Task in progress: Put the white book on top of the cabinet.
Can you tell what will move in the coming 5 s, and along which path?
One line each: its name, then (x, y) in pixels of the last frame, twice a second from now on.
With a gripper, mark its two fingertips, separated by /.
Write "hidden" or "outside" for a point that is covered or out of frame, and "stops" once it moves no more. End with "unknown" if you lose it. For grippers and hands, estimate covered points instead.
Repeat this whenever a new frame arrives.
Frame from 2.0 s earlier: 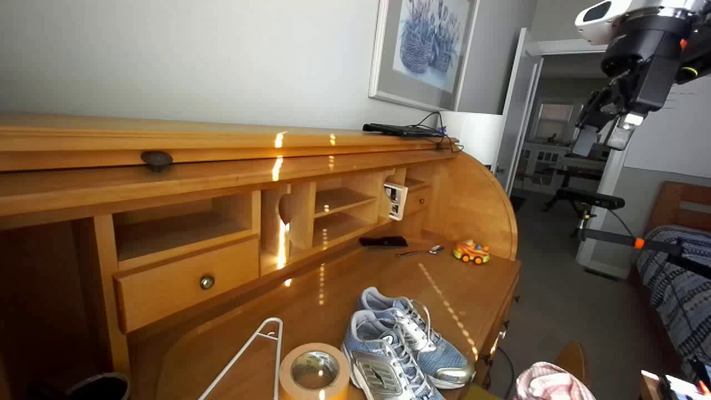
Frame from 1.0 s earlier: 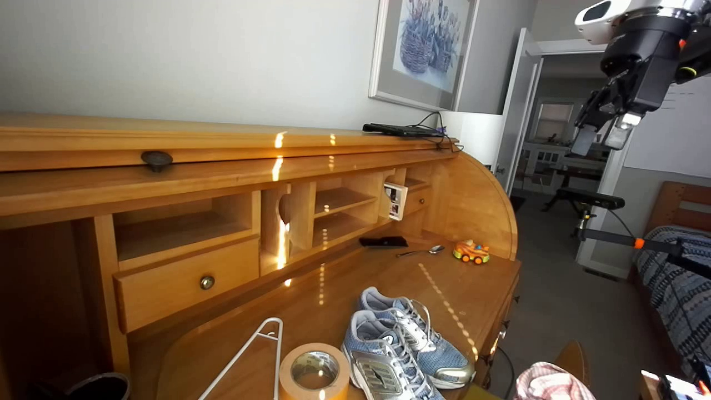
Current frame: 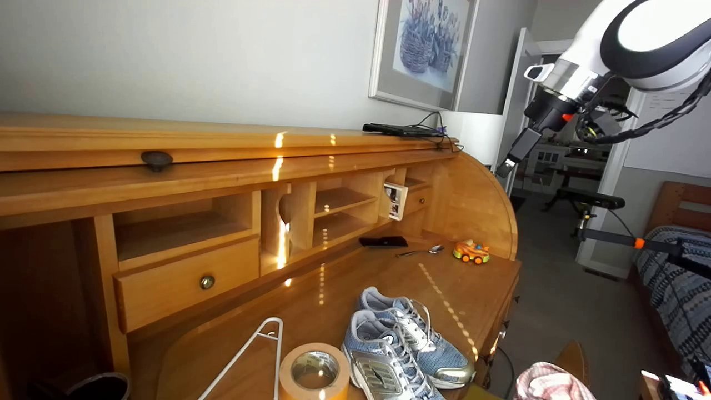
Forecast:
gripper: (505, 167)/(500, 175) (490, 179)/(481, 190) (488, 177)/(479, 188) (478, 181)/(466, 192) (458, 189)/(445, 199) (439, 186)/(426, 196) (433, 191)/(421, 202) (426, 195)/(412, 205) (418, 198)/(404, 207) (411, 200)/(396, 209) (403, 205)/(394, 210)

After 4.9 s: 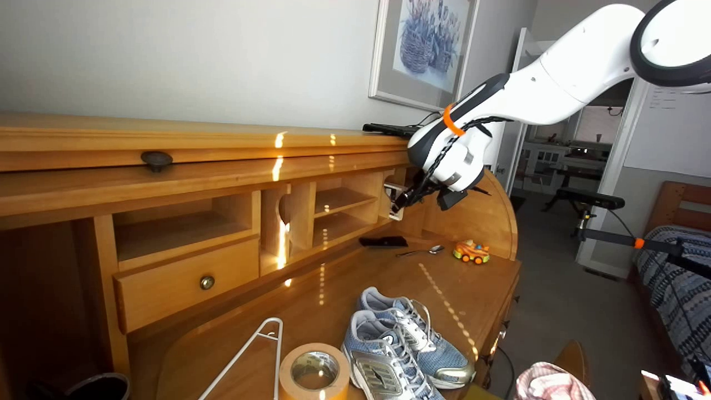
white book: (384, 198) (385, 198) (392, 198) (406, 200) (423, 205) (438, 208) (445, 195) (452, 182) (451, 167) (428, 146) (409, 127)
gripper: (404, 204)/(394, 210) (401, 206)/(398, 207) (411, 206)/(408, 207) (425, 206)/(422, 208) (450, 209)/(447, 211) (469, 209)/(468, 210) (490, 201)/(492, 202) (498, 183)/(501, 183) (486, 161)/(490, 161) (463, 145)/(467, 145) (439, 129)/(442, 130)

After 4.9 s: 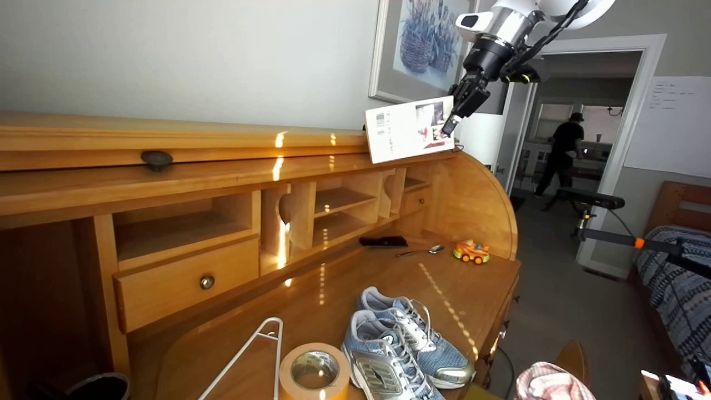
white book: (410, 129) (399, 116) (391, 103) (383, 95) (371, 106) (359, 113) (351, 115) (342, 125) stops
gripper: (442, 131)/(445, 132) (427, 119)/(430, 121) (422, 110)/(424, 112) (411, 100)/(413, 103) (398, 116)/(399, 120) (385, 117)/(386, 121) (377, 121)/(378, 126) (375, 119)/(378, 136) (378, 108)/(380, 130) (402, 103)/(400, 117) (439, 111)/(432, 115)

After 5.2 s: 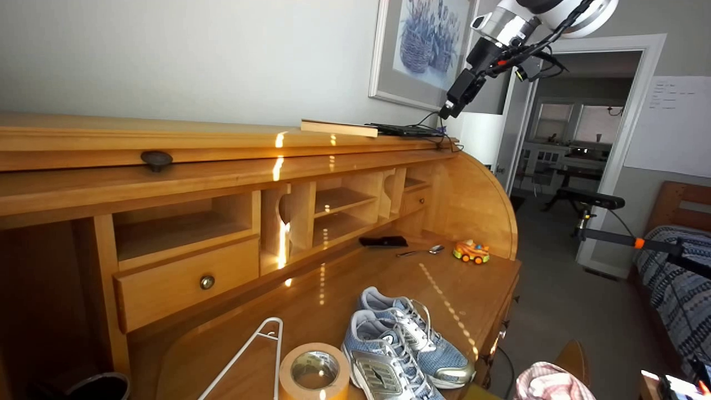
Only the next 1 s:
gripper: (453, 116)/(443, 118) (489, 140)/(474, 140) (513, 166)/(500, 165)

